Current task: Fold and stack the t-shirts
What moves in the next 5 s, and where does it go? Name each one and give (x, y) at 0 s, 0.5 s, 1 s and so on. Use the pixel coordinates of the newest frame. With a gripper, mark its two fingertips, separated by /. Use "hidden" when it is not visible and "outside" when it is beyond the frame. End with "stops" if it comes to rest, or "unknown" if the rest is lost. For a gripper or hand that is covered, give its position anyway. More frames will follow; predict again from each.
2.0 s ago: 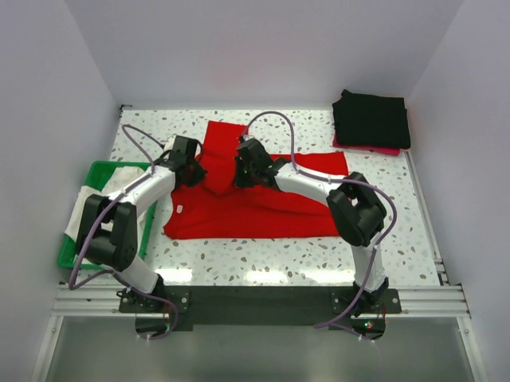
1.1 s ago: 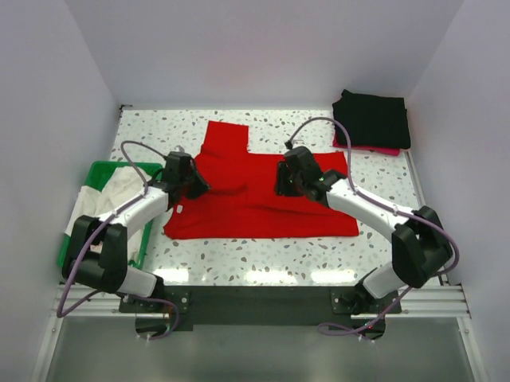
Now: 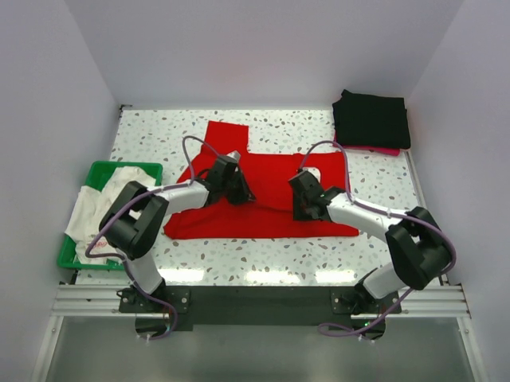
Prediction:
robot's left gripper: (254, 199)/(255, 199) (256, 187)/(257, 187) (250, 181)/(251, 180) (223, 185)/(226, 184) (215, 196)/(217, 195) (224, 178)/(226, 178) (226, 160)/(229, 158) (213, 191)/(217, 190) (219, 184)/(222, 182) (223, 169)/(227, 167) (206, 177)/(214, 174)
robot's right gripper: (296, 216)/(305, 216) (296, 212)/(305, 212) (301, 196)/(310, 196) (299, 186)/(307, 187) (288, 191)/(296, 191) (291, 186)/(299, 187) (294, 187)/(303, 188) (293, 184)/(302, 185) (290, 185)/(299, 186) (280, 184)/(289, 185) (235, 187)/(242, 187)

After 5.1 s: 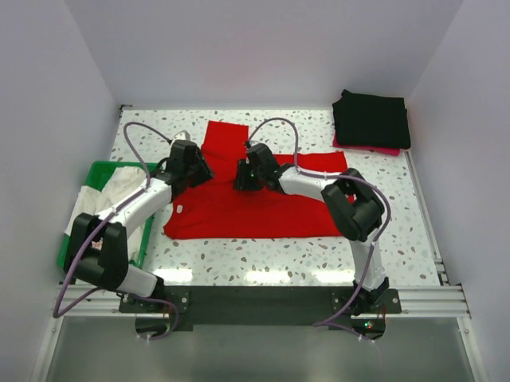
robot's left gripper: (204, 177)/(213, 173) (202, 181)/(211, 178) (203, 185)/(212, 181) (197, 154)/(206, 150) (198, 124)/(211, 121) (203, 128)/(218, 126) (216, 126)/(218, 125) (220, 119)/(220, 119) (215, 104)/(224, 103) (211, 125)/(222, 123) (215, 125)/(224, 124)
robot's right gripper: (234, 187)/(241, 187) (224, 177)/(231, 178) (230, 165)/(235, 168) (238, 161)/(243, 164) (269, 151)/(275, 153) (285, 165)/(293, 166) (296, 165)/(305, 166) (328, 153)/(336, 156) (338, 152)/(345, 155) (337, 157)/(344, 160) (336, 156)/(343, 159)

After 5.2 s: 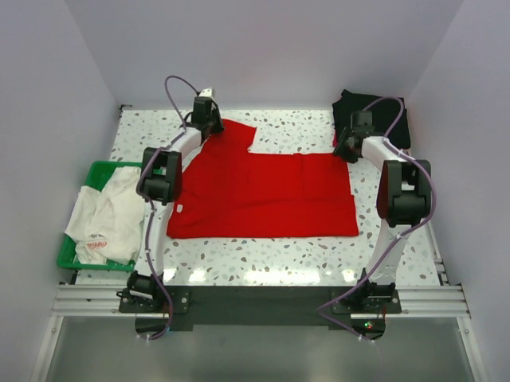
robot's left gripper: (220, 126)/(223, 125) (222, 127)/(222, 127) (223, 122)/(223, 122) (224, 121)/(224, 121) (224, 113)/(224, 113) (219, 103)/(219, 103) (214, 119)/(214, 119) (202, 137)/(202, 137) (191, 165)/(191, 165) (185, 171)/(185, 171) (184, 192)/(189, 189)
robot's right gripper: (335, 156)/(342, 159) (337, 151)/(344, 155) (341, 151)/(348, 154) (344, 153)/(345, 153) (345, 153)/(345, 153) (352, 150)/(352, 150) (352, 158)/(352, 158) (354, 172)/(354, 172) (356, 184)/(356, 184) (357, 187)/(357, 187) (352, 190)/(360, 196)

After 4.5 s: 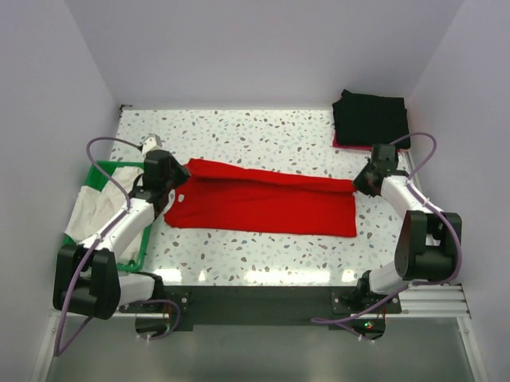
robot's left gripper: (186, 170)/(186, 170) (185, 190)/(188, 189) (184, 191)/(189, 187) (193, 170)/(201, 165) (202, 174)/(210, 170) (206, 175)/(209, 174) (209, 172)/(209, 172) (215, 186)/(215, 186) (220, 201)/(220, 201) (224, 211)/(226, 210) (218, 200)/(221, 199)
robot's right gripper: (357, 187)/(357, 187) (353, 191)/(359, 196) (334, 187)/(343, 192) (304, 186)/(314, 189) (304, 186)/(314, 188) (304, 186)/(313, 188) (304, 185)/(313, 188) (303, 184)/(313, 186) (304, 182)/(313, 185) (304, 184)/(314, 187) (308, 184)/(319, 186)

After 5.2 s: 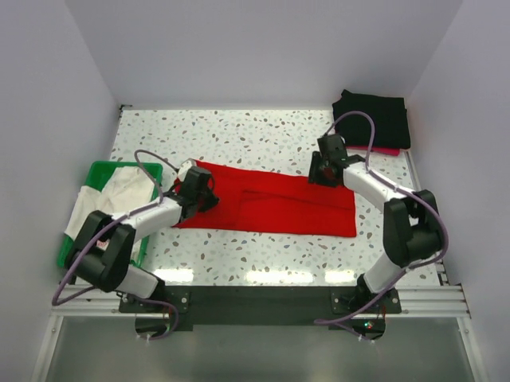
red t-shirt: (261, 201) (262, 190) (246, 188) (235, 189) stops
robot's left gripper: (214, 200)/(217, 199) (212, 179)/(214, 177) (225, 141)/(234, 137) (233, 128)/(243, 124) (207, 166)/(215, 161) (194, 231)/(203, 227) (203, 242)/(211, 240) (211, 243)/(212, 242) (210, 245)/(210, 245) stops
robot's right gripper: (311, 181)/(322, 183) (311, 196)/(322, 198) (248, 230)/(258, 232) (239, 216)/(249, 218) (256, 231)/(267, 229) (252, 252)/(262, 247) (254, 254)/(264, 249) (261, 255)/(266, 253) (269, 253)/(271, 253) (265, 254)/(272, 251) (261, 258)/(265, 256)

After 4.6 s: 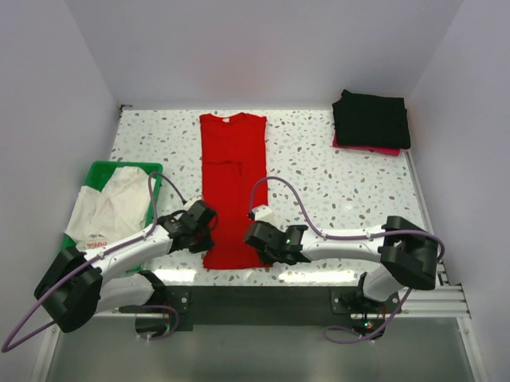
robot's left gripper: (211, 247)/(211, 247) (211, 247)/(211, 247) (211, 246)/(211, 246) (212, 246)/(212, 246) (209, 254)/(209, 254) (219, 237)/(228, 235) (242, 244)/(251, 245) (259, 249)/(265, 251) (261, 259)/(261, 259) (259, 261)/(259, 261) (259, 253)/(260, 253)
robot's right gripper: (262, 256)/(268, 253) (263, 257)/(263, 257) (269, 255)/(269, 255) (279, 256)/(279, 256) (277, 262)/(280, 261) (278, 222)/(286, 221) (261, 193)/(269, 192) (265, 191)/(268, 191) (270, 189)/(270, 189) (272, 185)/(272, 185) (274, 187)/(286, 187)

